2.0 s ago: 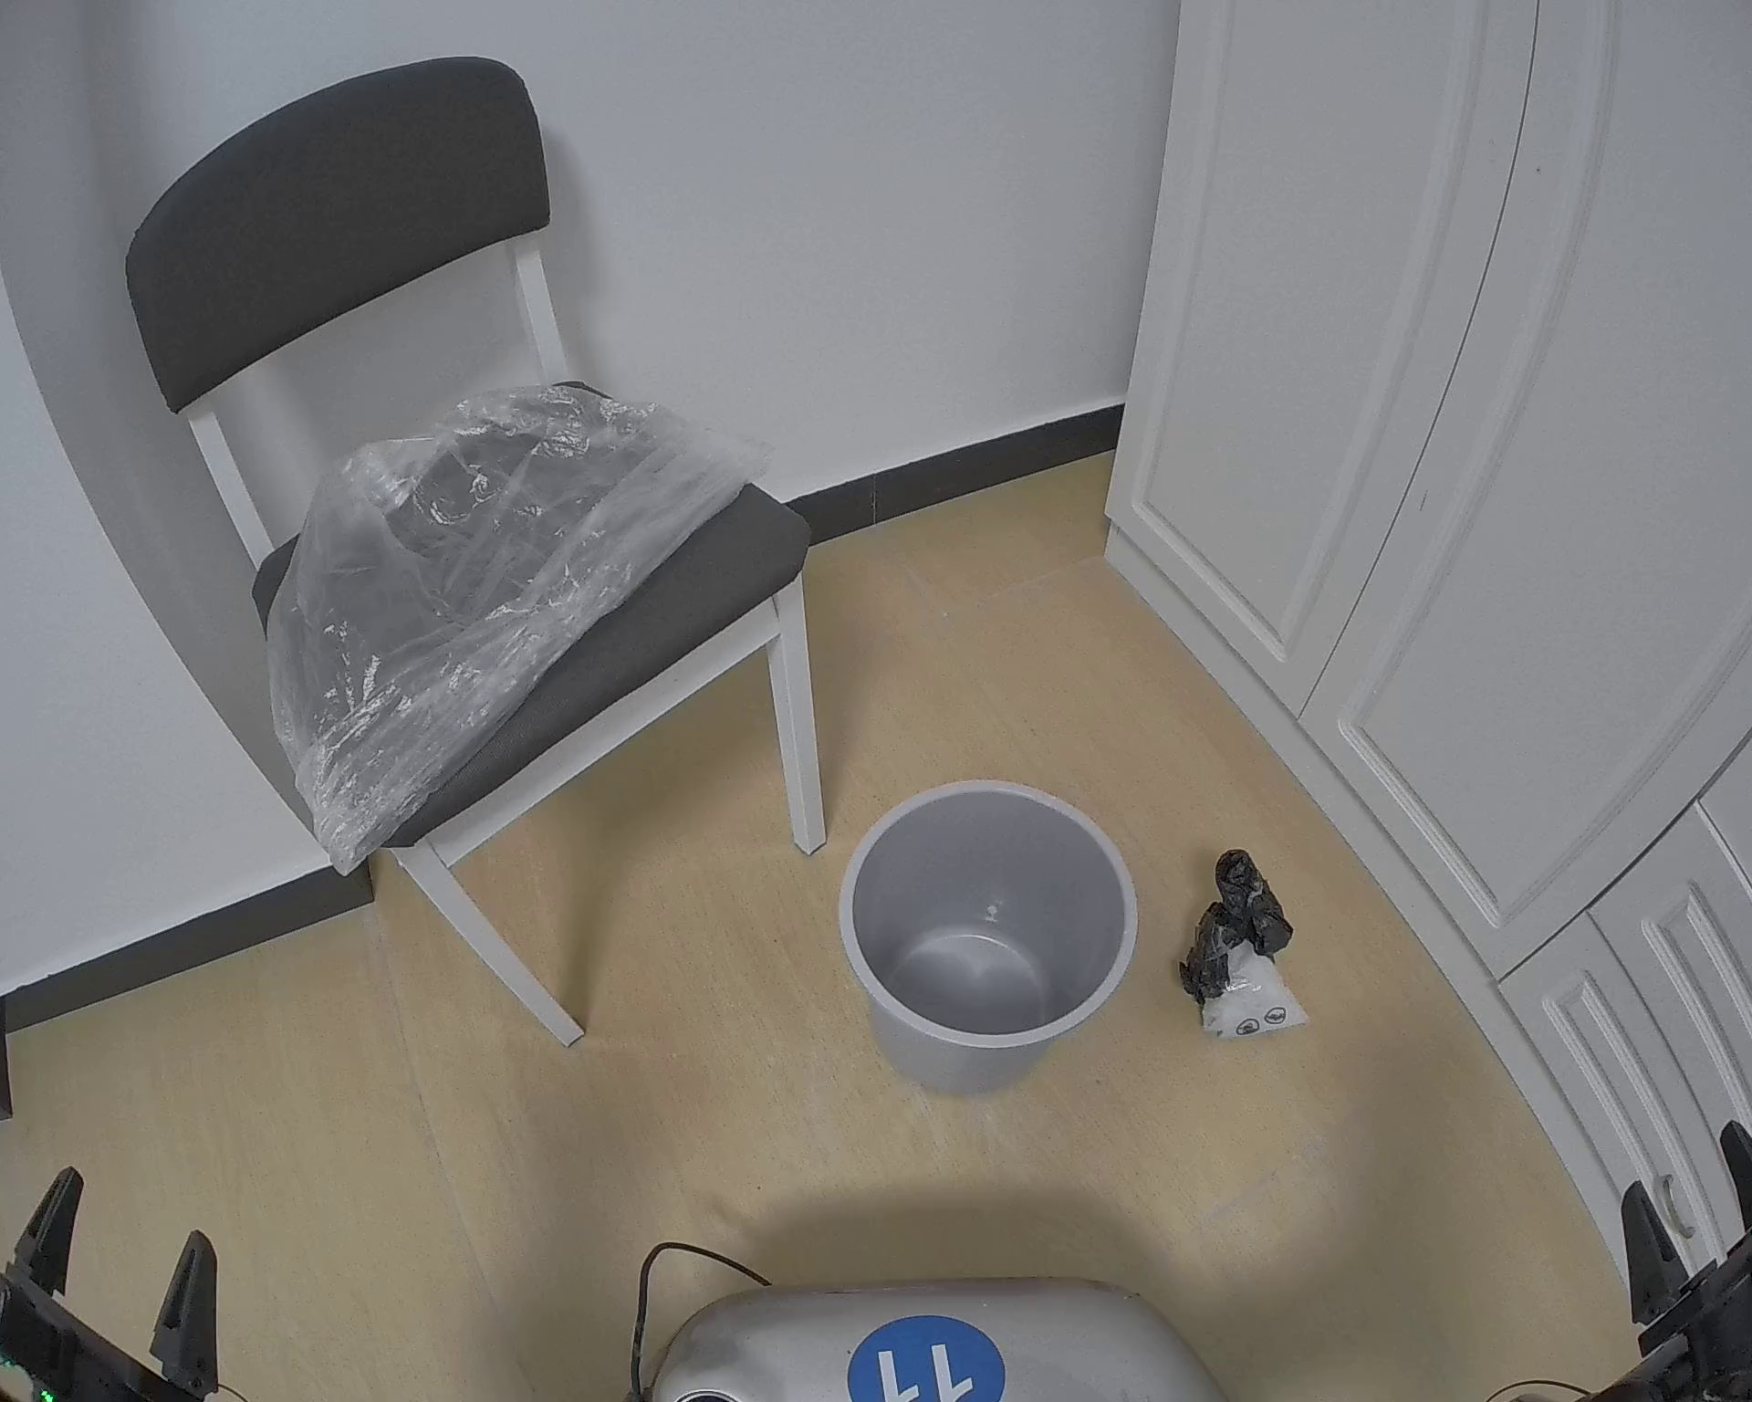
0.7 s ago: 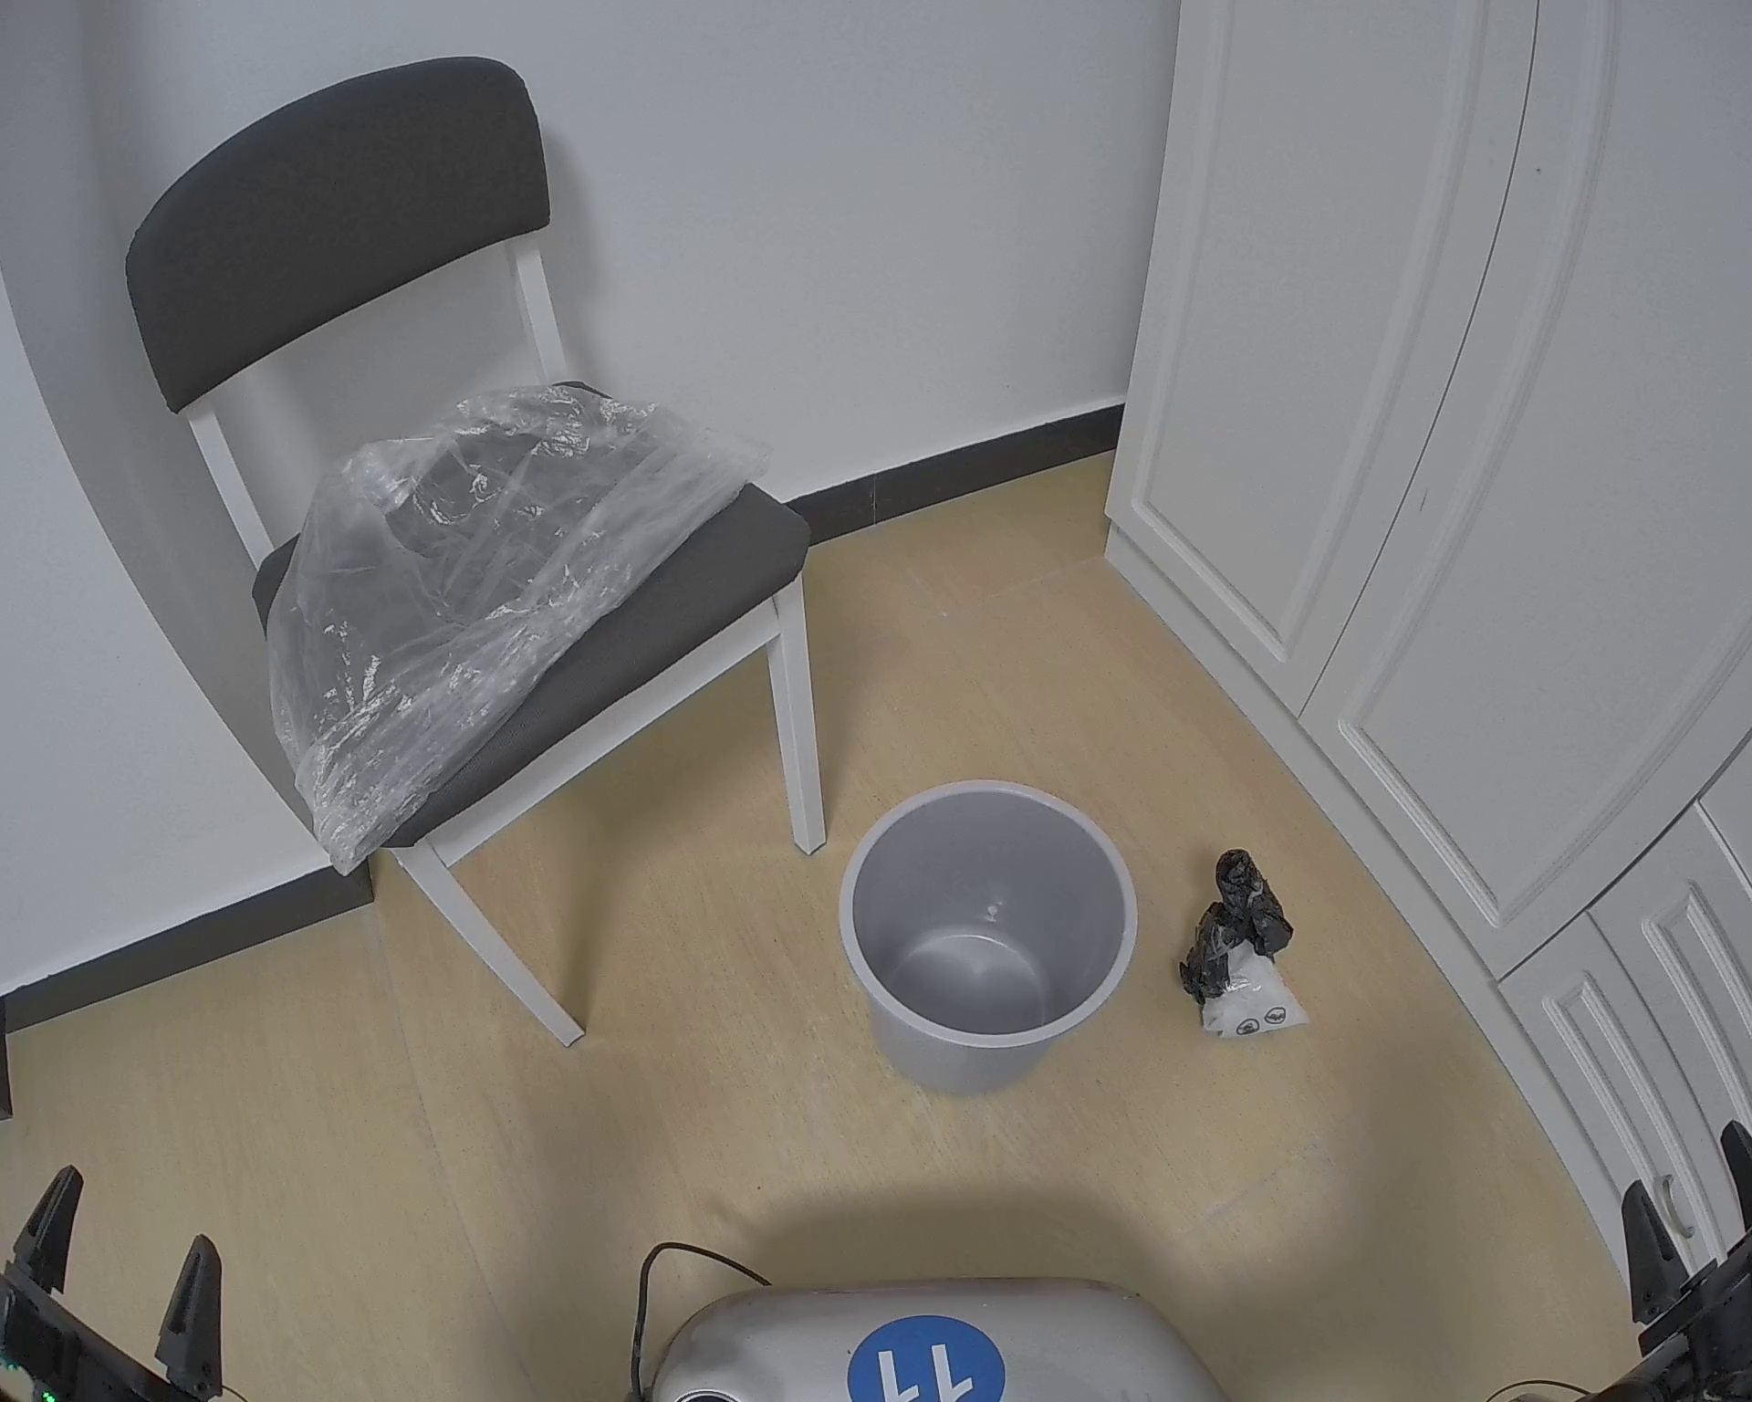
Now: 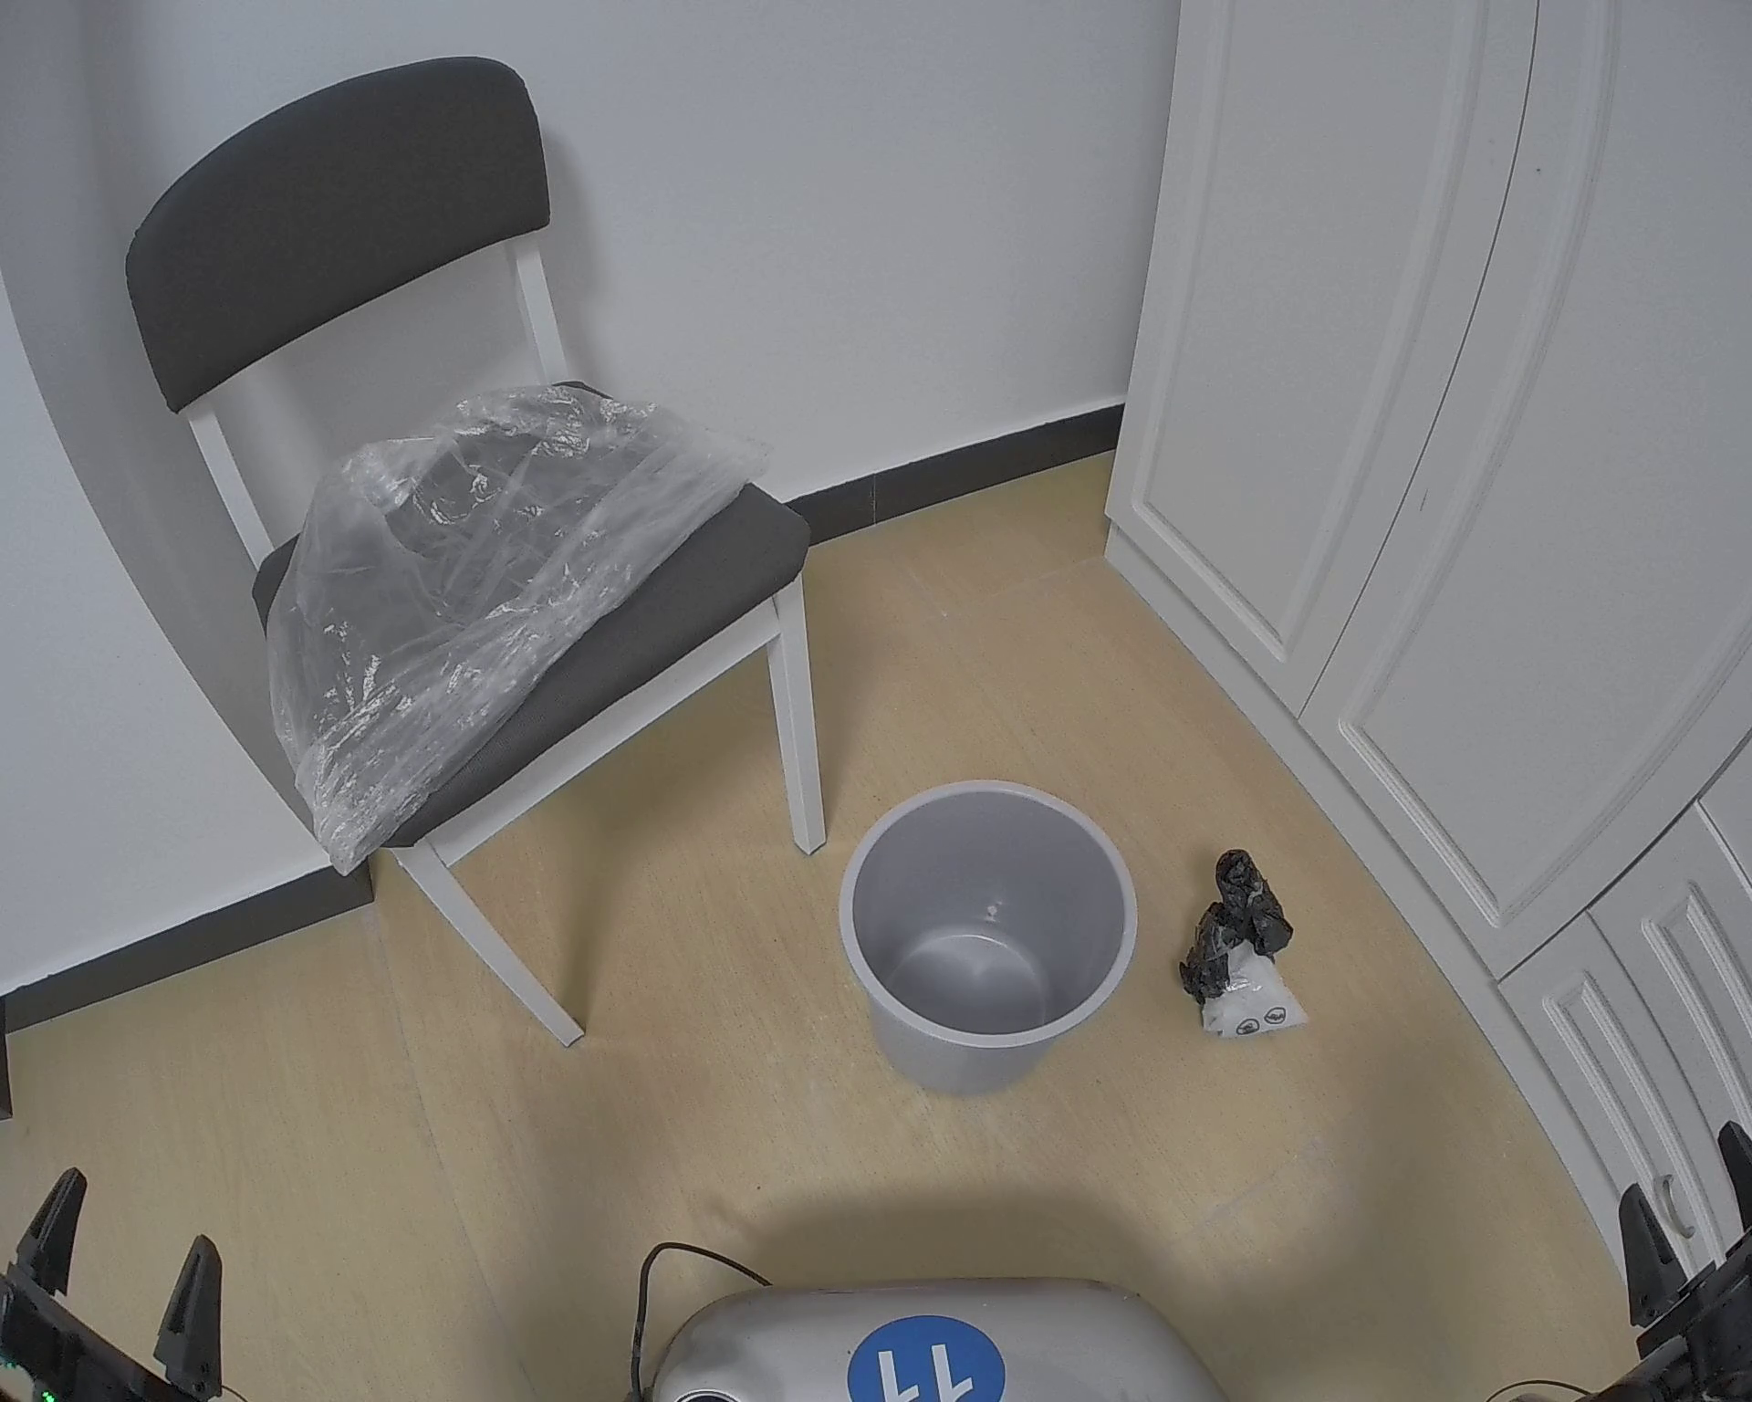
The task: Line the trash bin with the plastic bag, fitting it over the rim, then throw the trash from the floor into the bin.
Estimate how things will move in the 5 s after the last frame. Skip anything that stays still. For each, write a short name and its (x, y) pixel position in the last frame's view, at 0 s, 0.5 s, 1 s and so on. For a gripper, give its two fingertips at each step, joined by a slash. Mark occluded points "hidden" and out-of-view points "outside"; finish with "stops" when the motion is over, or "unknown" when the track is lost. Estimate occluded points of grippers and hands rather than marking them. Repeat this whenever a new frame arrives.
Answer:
robot's left gripper: (81, 1177)/(205, 1241) (77, 1177)/(196, 1234) (71, 1171)/(196, 1233) (39, 1139)/(149, 1199) outside/(83, 1109) (26, 831)/(164, 907) (102, 698)/(248, 739) (191, 740)/(343, 779) (203, 841)/(351, 905) (253, 868)/(395, 933) (230, 816)/(366, 853)
robot's right gripper: (1634, 1190)/(1724, 1131) (1630, 1194)/(1725, 1128) (1644, 1181)/(1734, 1118) (1738, 1061)/outside (1708, 779)/outside (1545, 592)/(1659, 658) (1396, 622)/(1533, 666) (1333, 638)/(1475, 674) (1324, 646)/(1469, 674) (1298, 685)/(1443, 705) (1296, 694)/(1439, 712)

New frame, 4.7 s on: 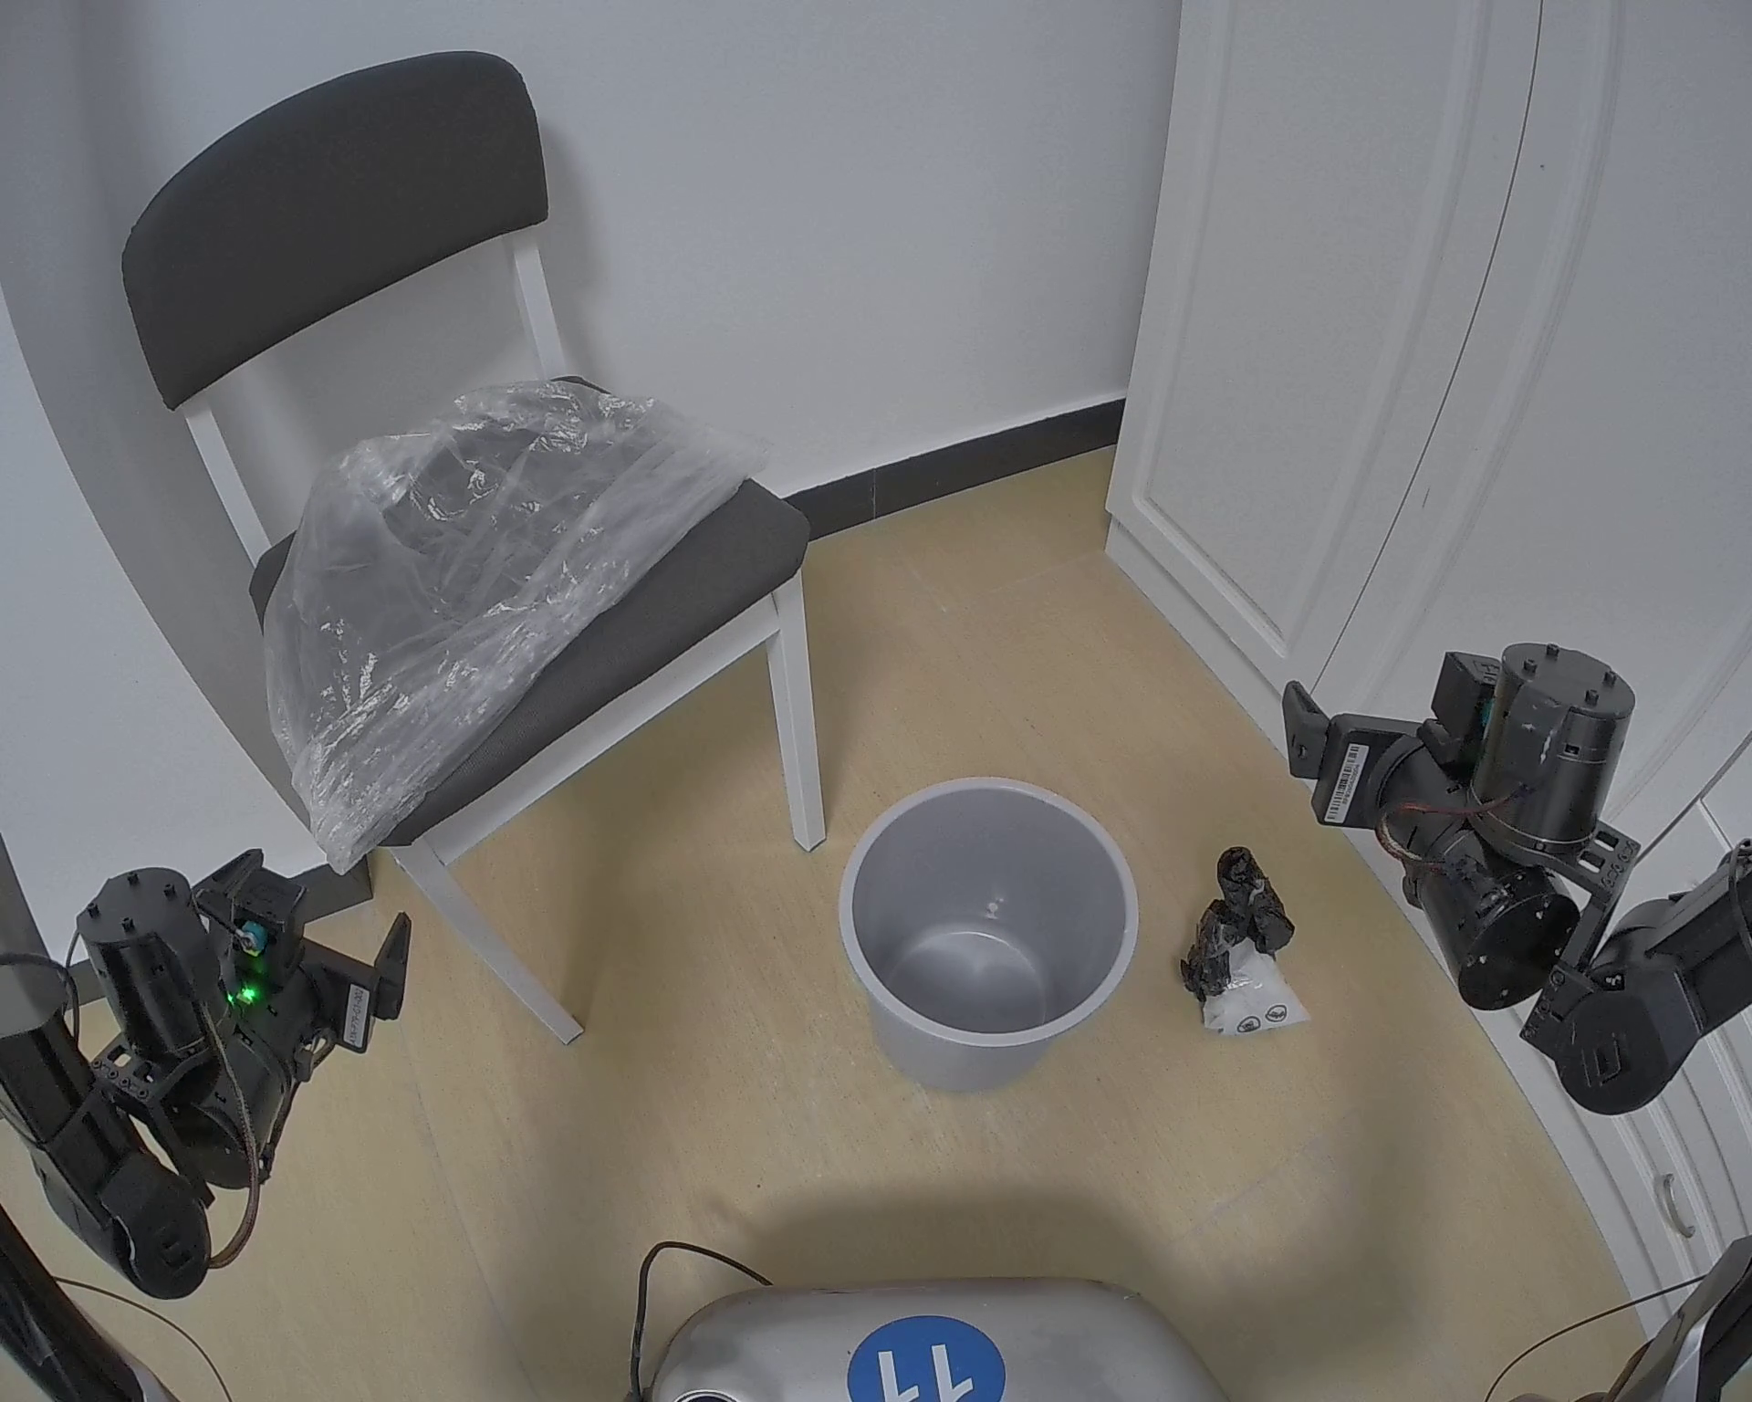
clear plastic bag: (482, 583) (474, 570) (470, 565) (468, 562) (470, 551) (471, 548) (471, 548) (470, 548) (471, 548) (487, 546) (509, 538)
robot's left gripper: (259, 861)/(398, 921) (200, 773)/(331, 794) (175, 760)/(304, 776) (207, 787)/(334, 807) (148, 738)/(267, 739) (147, 727)/(266, 725) (166, 746)/(282, 746) (178, 734)/(291, 726) (248, 724)/(254, 723) (283, 681)/(289, 680) (328, 641)/(335, 640)
robot's right gripper: (1297, 689)/(1441, 708) (1295, 693)/(1438, 712) (1293, 694)/(1436, 713) (1293, 694)/(1436, 712) (1290, 694)/(1434, 712) (1288, 696)/(1432, 714) (1289, 696)/(1433, 714) (1287, 696)/(1432, 714) (1284, 693)/(1429, 711) (1252, 721)/(1400, 729) (1228, 761)/(1377, 759)

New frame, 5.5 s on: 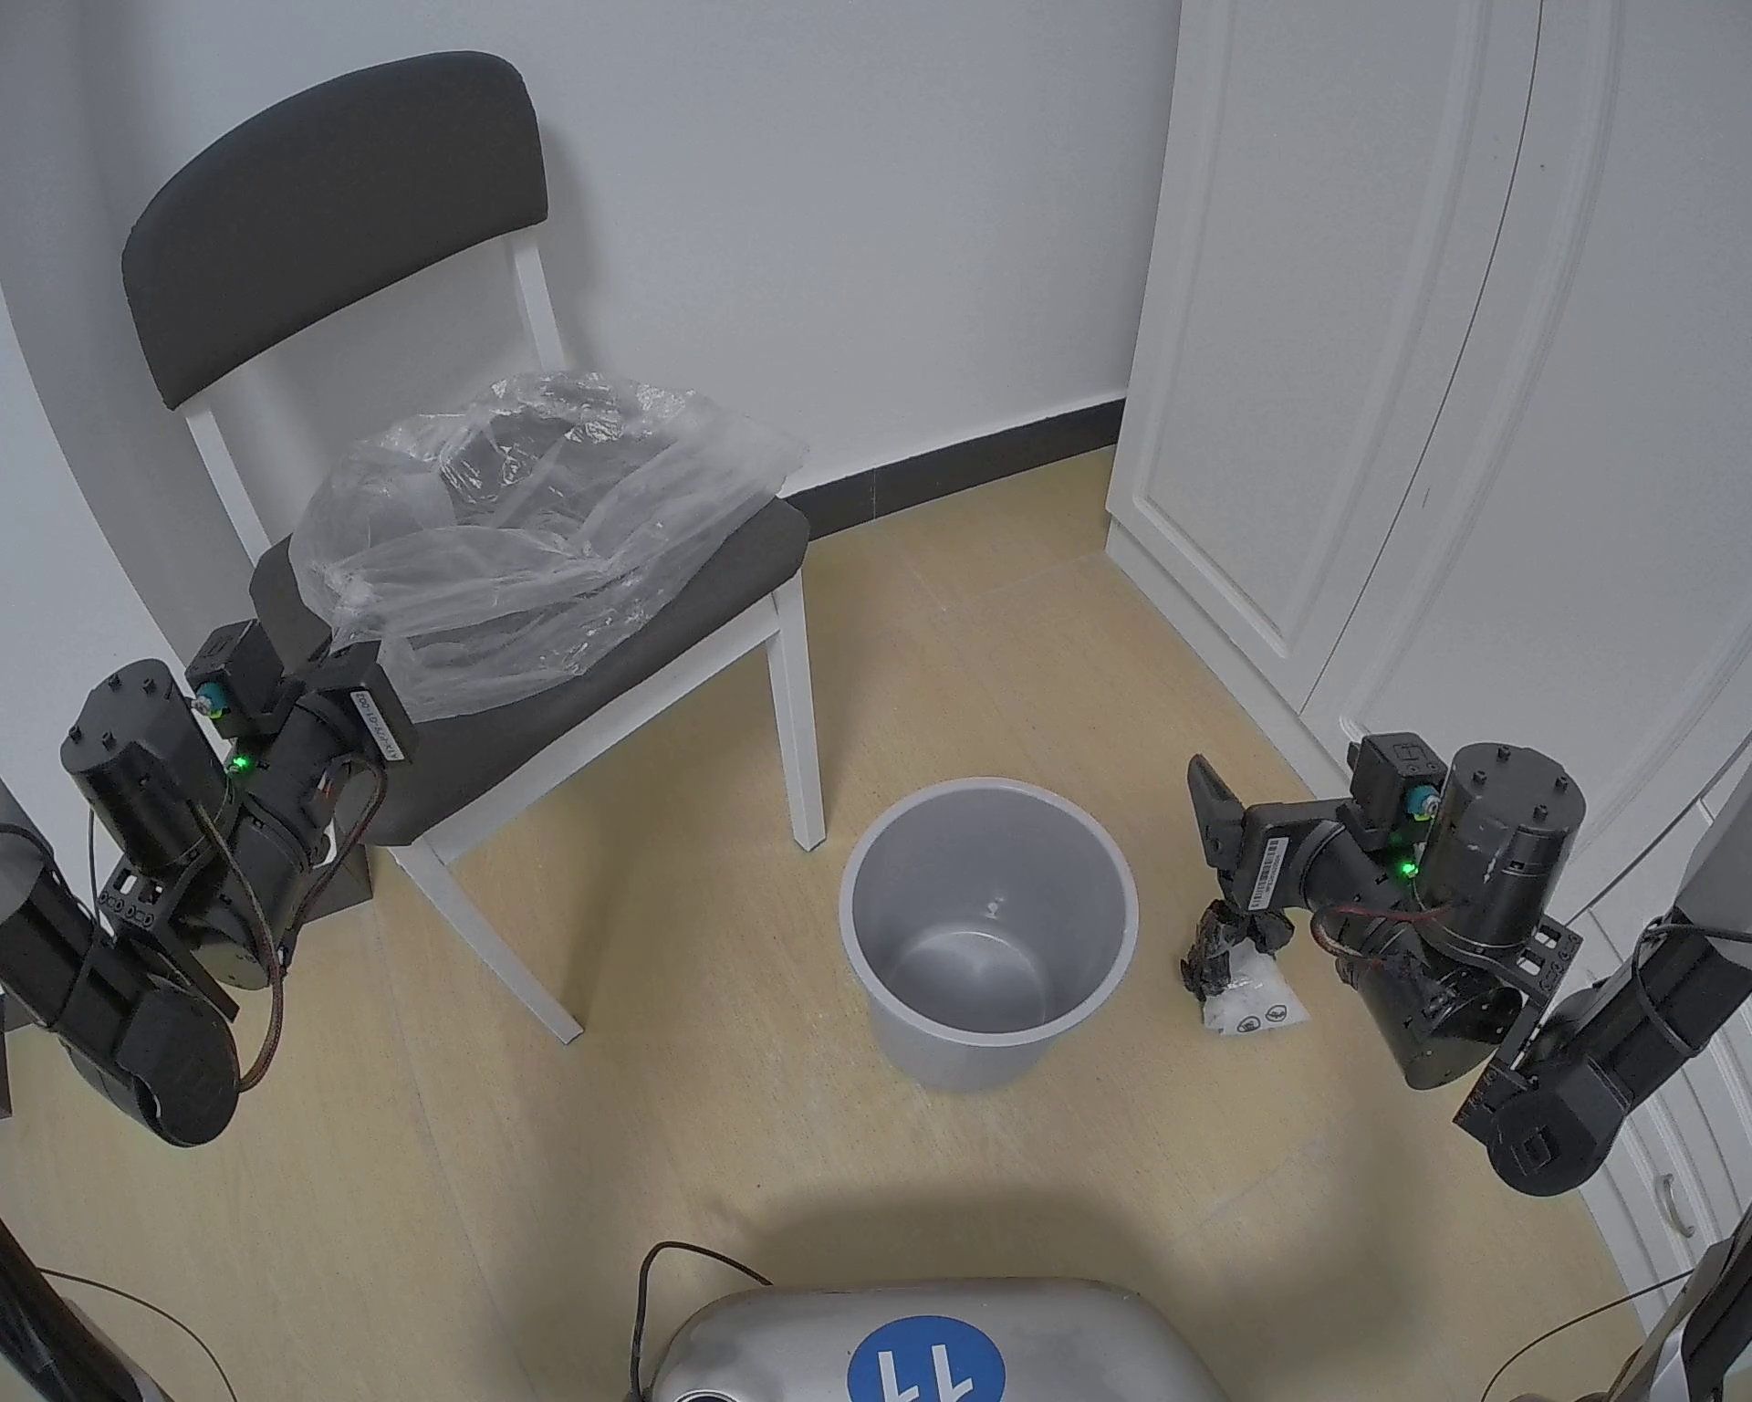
clear plastic bag: (526, 534) (528, 529) (534, 529) (542, 534) (556, 539) (569, 556) (586, 578) (609, 626) (631, 696) (645, 775) (629, 778)
robot's left gripper: (365, 617)/(372, 616) (359, 593)/(367, 592) (361, 582)/(368, 580) (369, 573)/(377, 571) (379, 541)/(387, 539) (388, 512)/(396, 510) (385, 473)/(394, 471) (396, 447)/(405, 443) (403, 455)/(411, 452) (405, 471)/(413, 468) (364, 440)/(372, 436)
robot's right gripper: (1202, 762)/(1350, 752) (1245, 794)/(1396, 761) (1230, 755)/(1380, 732) (1287, 791)/(1434, 741) (1275, 792)/(1420, 745) (1183, 821)/(1326, 780) (1077, 785)/(1216, 783) (1003, 842)/(1139, 849) (989, 856)/(1124, 864) (983, 887)/(1118, 888) (1002, 963)/(1138, 941)

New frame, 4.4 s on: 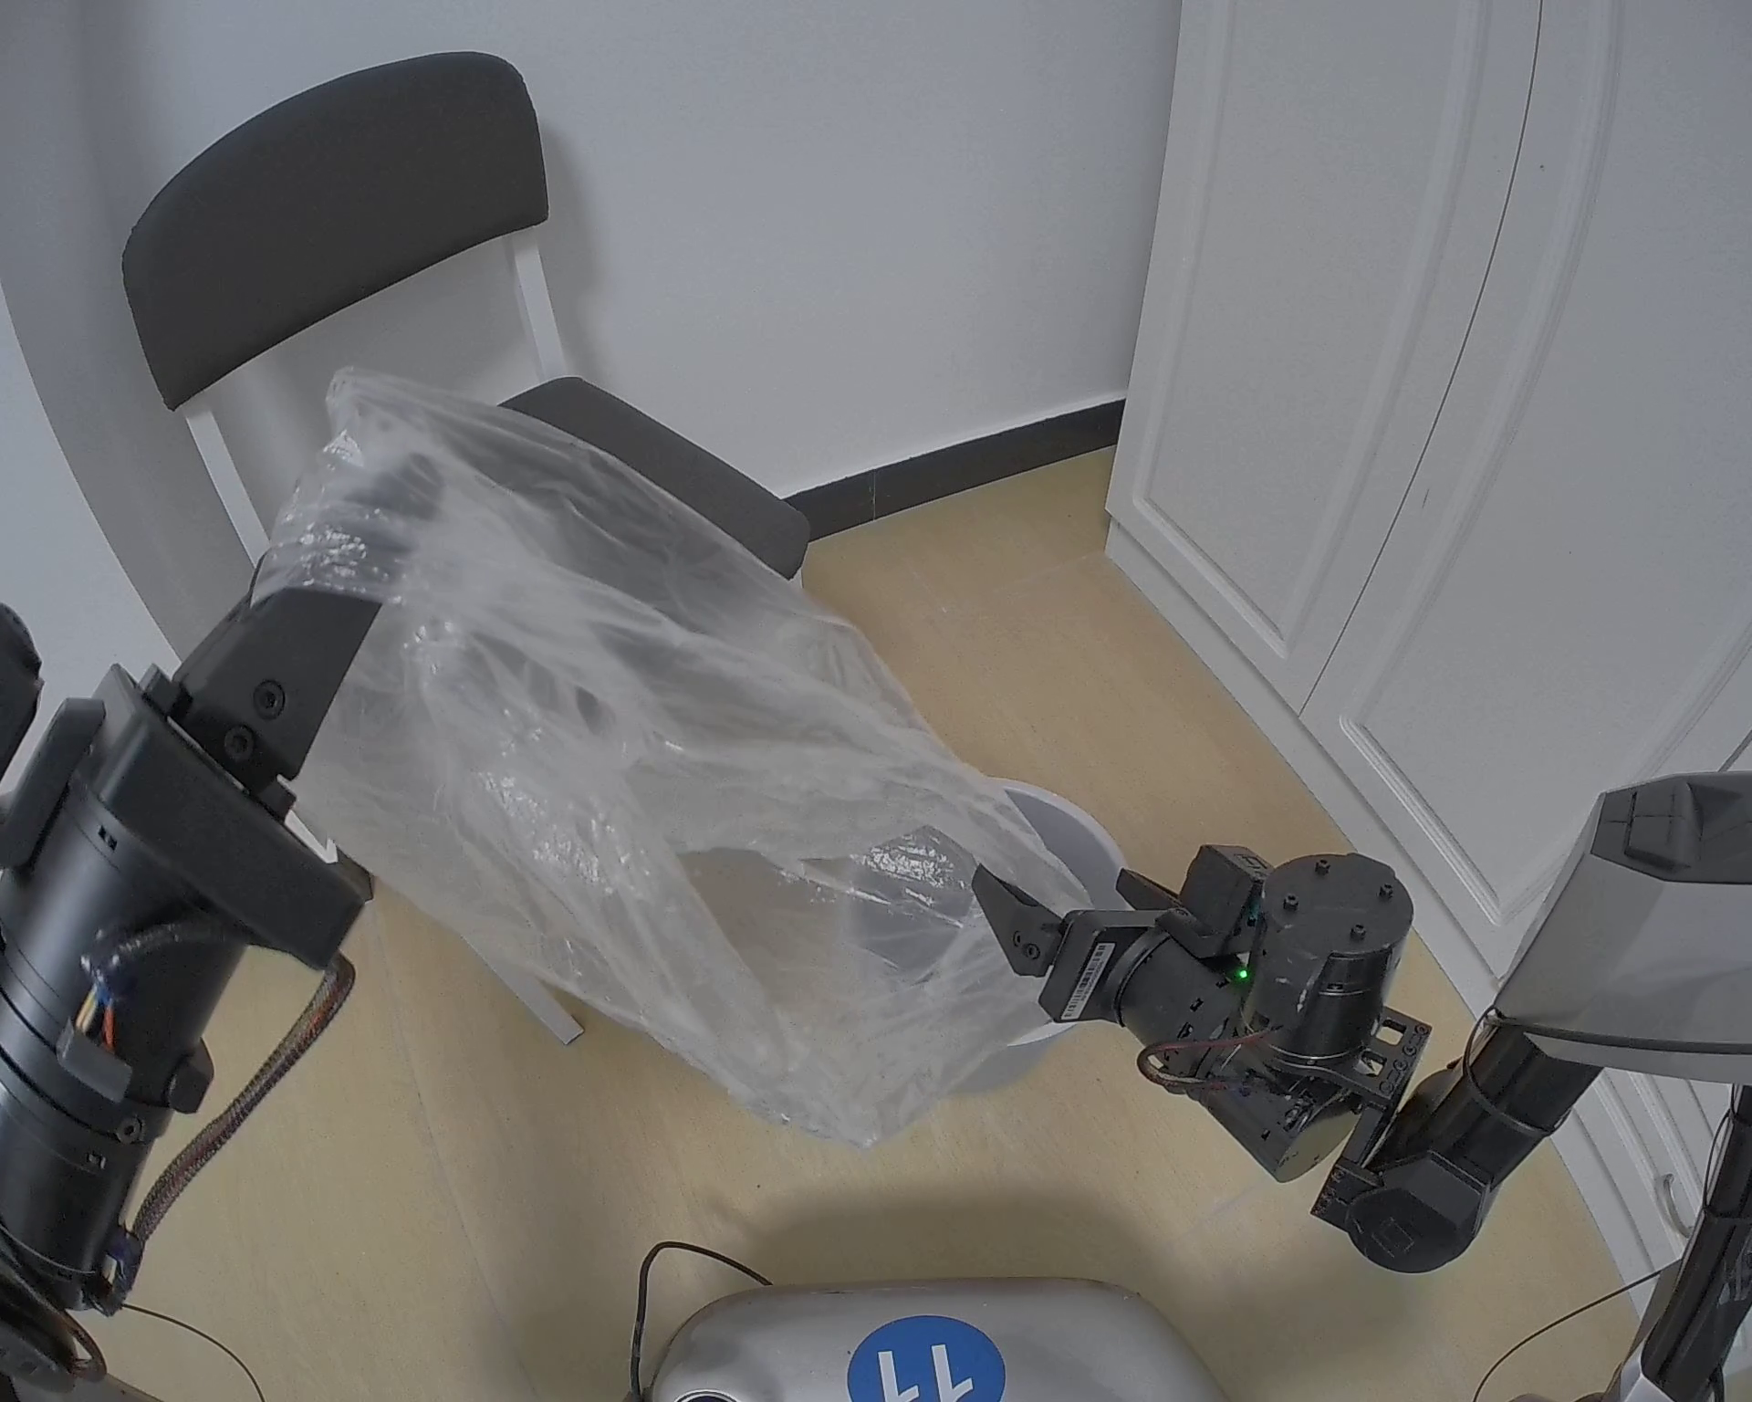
clear plastic bag: (649, 775) (632, 778) (616, 780) (600, 783) (575, 777) (563, 789) (547, 804) stops
robot's left gripper: (414, 480)/(422, 477) (368, 440)/(376, 437) (359, 437)/(367, 433) (360, 441)/(367, 438) (341, 430)/(348, 426) (341, 428)/(348, 424) (343, 428)/(350, 424) (355, 437)/(362, 433) stops
robot's right gripper: (984, 873)/(1120, 878) (998, 953)/(1134, 934) (1014, 980)/(1149, 953) (1015, 995)/(1155, 960) (1007, 938)/(1146, 918) (993, 965)/(1130, 946) (996, 983)/(1131, 963) (967, 1009)/(1106, 981) (953, 1015)/(1091, 986) (950, 1018)/(1087, 990) (947, 1002)/(1082, 977)

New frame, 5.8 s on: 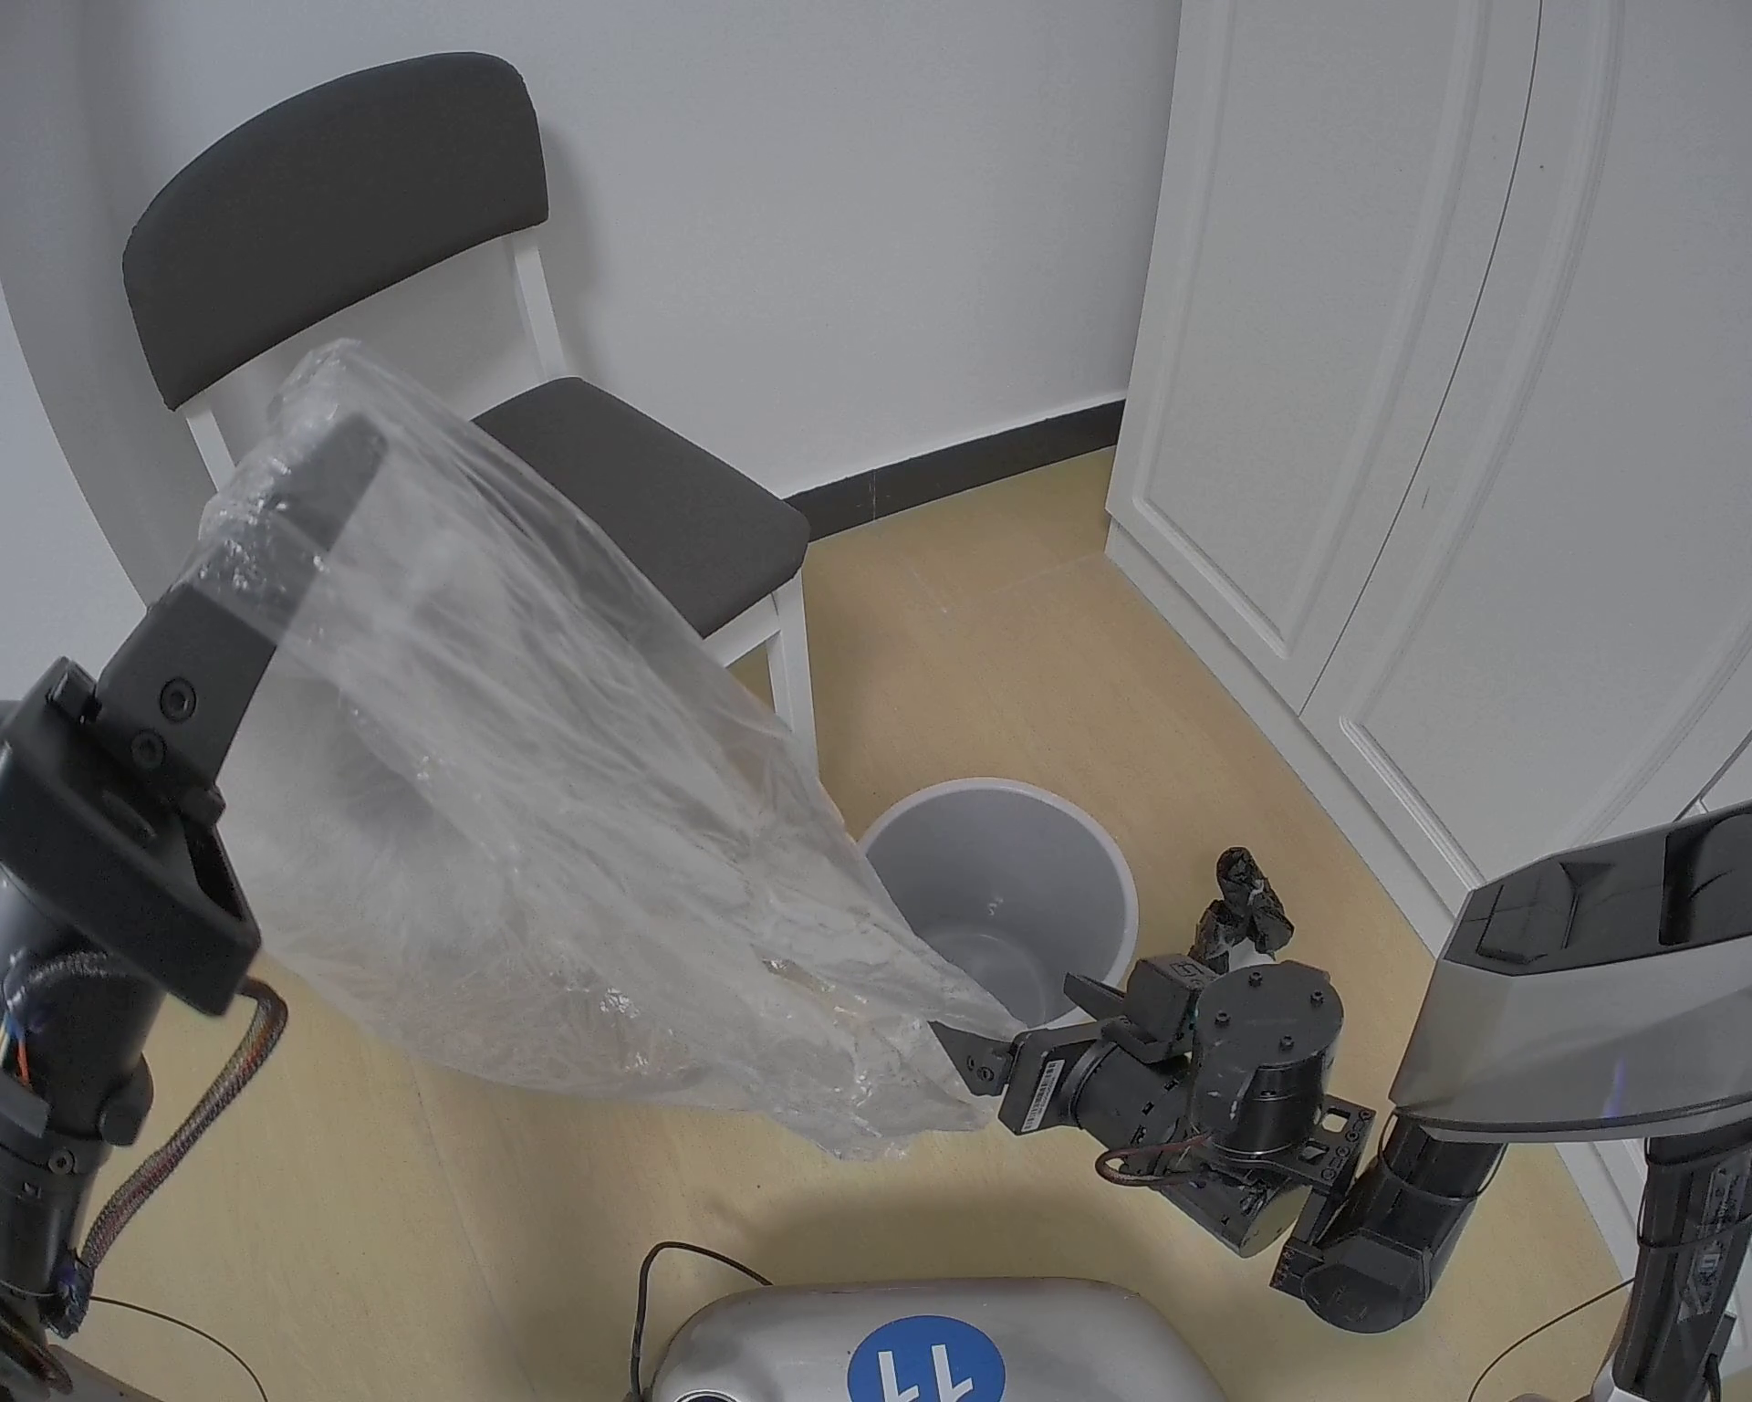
clear plastic bag: (547, 794) (583, 808) (619, 821) (731, 898) (846, 999) (881, 975) (876, 961) (872, 965) (868, 965) (870, 964) (875, 979)
robot's left gripper: (358, 441)/(365, 438) (360, 442)/(366, 439) (394, 497)/(402, 495) (449, 665)/(459, 668) (477, 837)/(488, 843) (400, 869)/(410, 876) (380, 911)/(390, 917) (372, 926)/(382, 932) (354, 906)/(364, 912) stops
robot's right gripper: (935, 998)/(1067, 981) (983, 988)/(1027, 983) (1034, 916)/(1041, 916) (1121, 893)/(1128, 892) (1272, 871)/(1279, 869) (1396, 830)/(1403, 827) (1421, 850)/(1428, 846) (1434, 893)/(1440, 888) (1444, 913)/(1450, 907) (1451, 913)/(1458, 908) (1462, 917)/(1468, 912)

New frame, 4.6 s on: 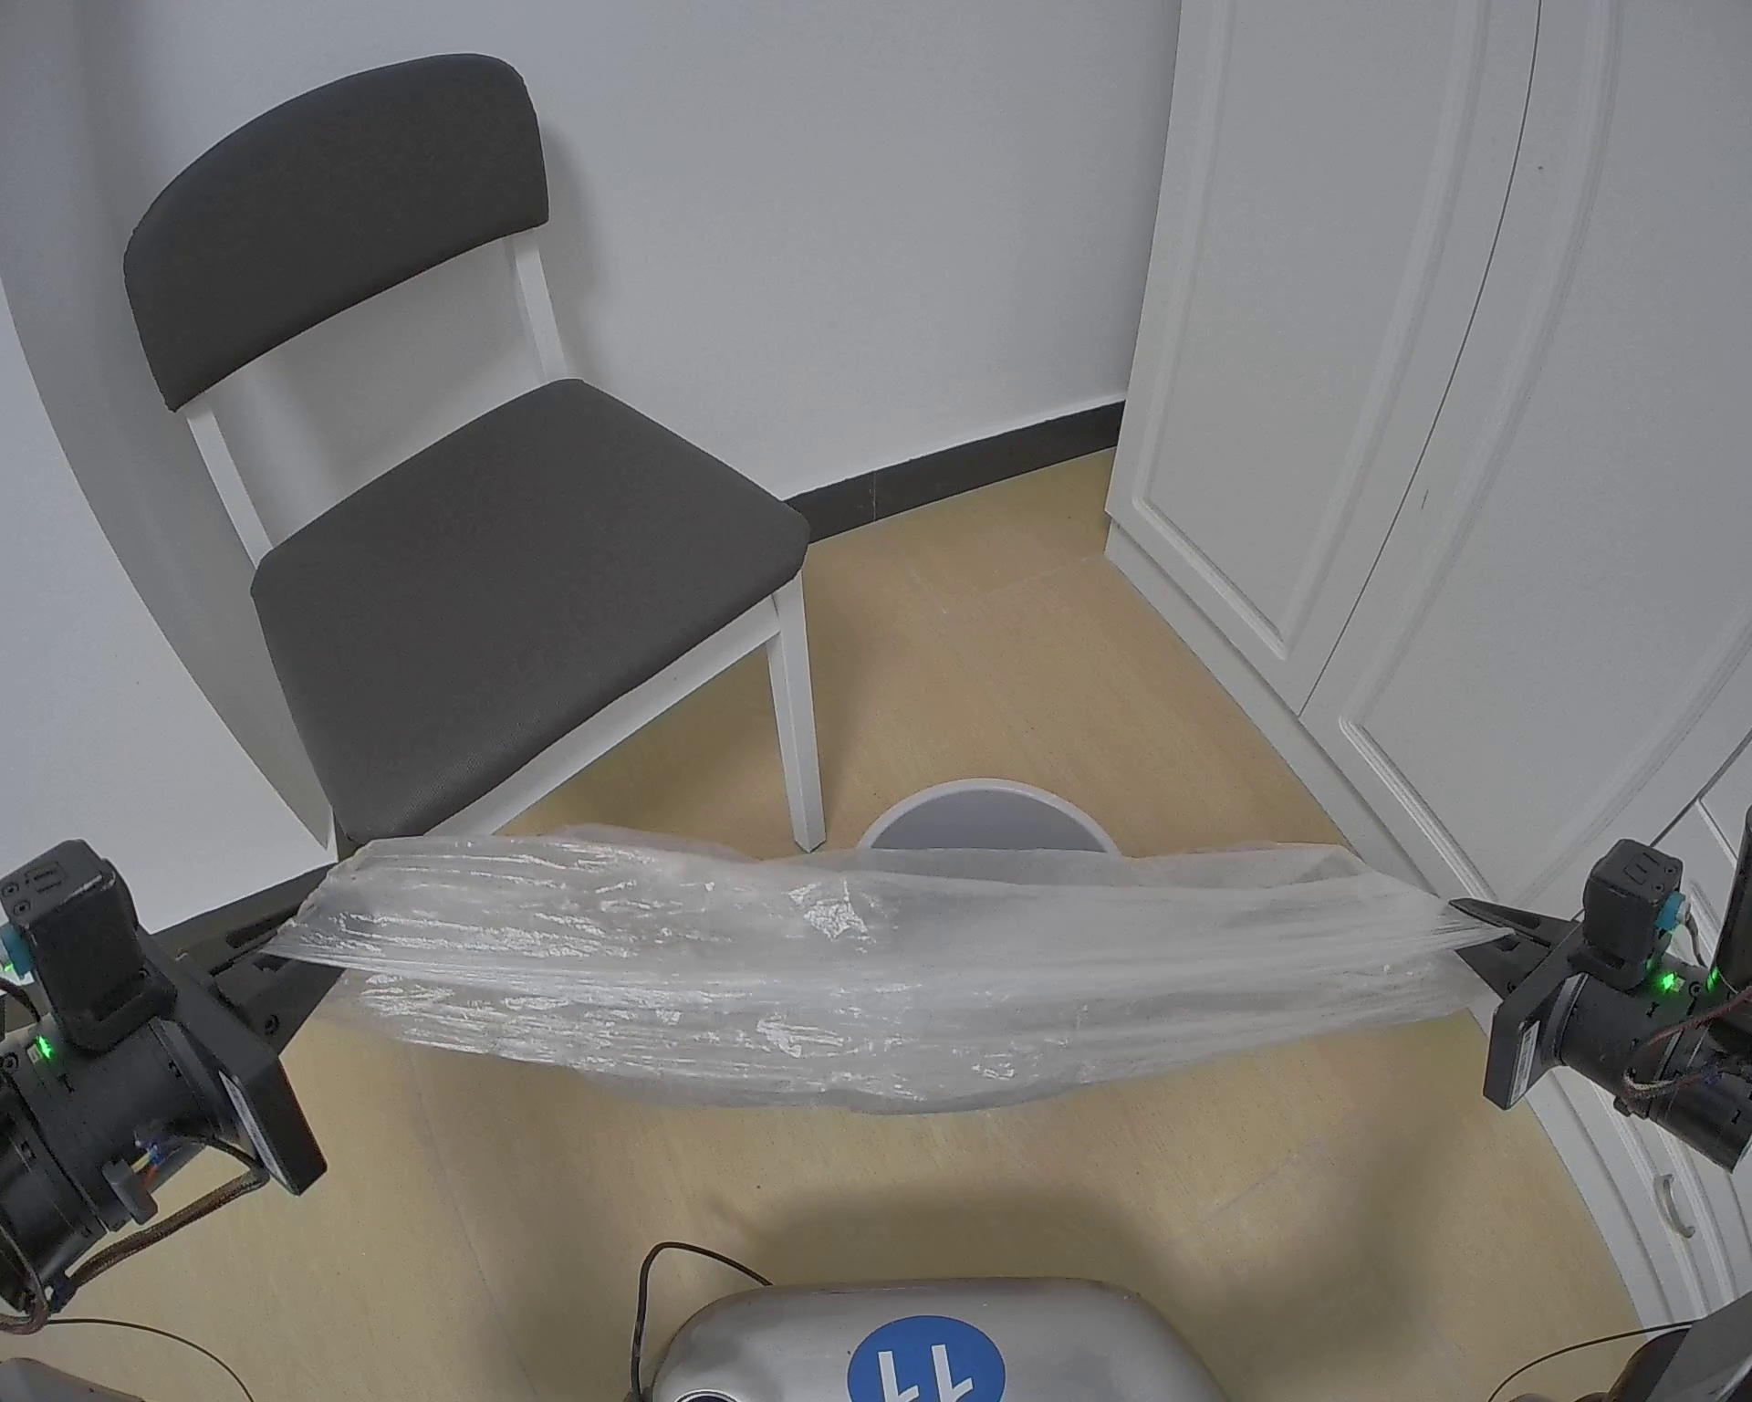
clear plastic bag: (871, 964) (876, 983) (890, 1022) (900, 1078) (905, 1129) (930, 1093) (942, 1052) (1032, 1045) (1082, 1035) (1071, 946) (1047, 896)
robot's left gripper: (349, 902)/(359, 908) (349, 902)/(359, 908) (395, 955)/(405, 962) (444, 1028)/(454, 1038) (505, 1106)/(514, 1118) (624, 1136)/(633, 1150) (867, 1043)/(878, 1055) (960, 1020)/(972, 1029) (1038, 794)/(1049, 794) (1000, 738)/(1010, 735) (939, 715)/(948, 713)
robot's right gripper: (1453, 914)/(1459, 909) (1462, 918)/(1468, 913) (1445, 945)/(1451, 939) (1406, 990)/(1412, 983) (1359, 1034)/(1366, 1026) (1296, 976)/(1303, 969) (1189, 974)/(1196, 966) (1255, 994)/(1263, 987) (1228, 924)/(1236, 919) (1215, 859)/(1222, 857) (1190, 795)/(1197, 795)

